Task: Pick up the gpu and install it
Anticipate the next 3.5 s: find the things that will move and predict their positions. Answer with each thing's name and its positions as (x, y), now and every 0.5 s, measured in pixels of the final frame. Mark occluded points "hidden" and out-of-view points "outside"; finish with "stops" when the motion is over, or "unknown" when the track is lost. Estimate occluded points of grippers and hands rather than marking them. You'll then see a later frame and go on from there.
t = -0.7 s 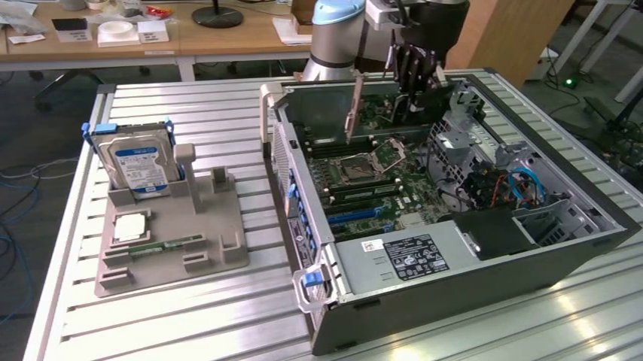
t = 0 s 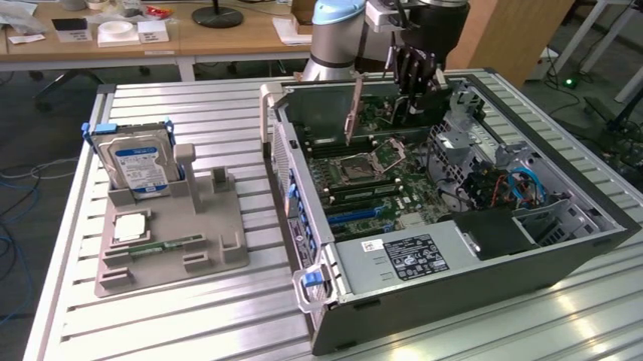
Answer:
graphics card with metal bracket: (397, 111) (397, 112) (396, 114) (395, 119) (394, 121) stops

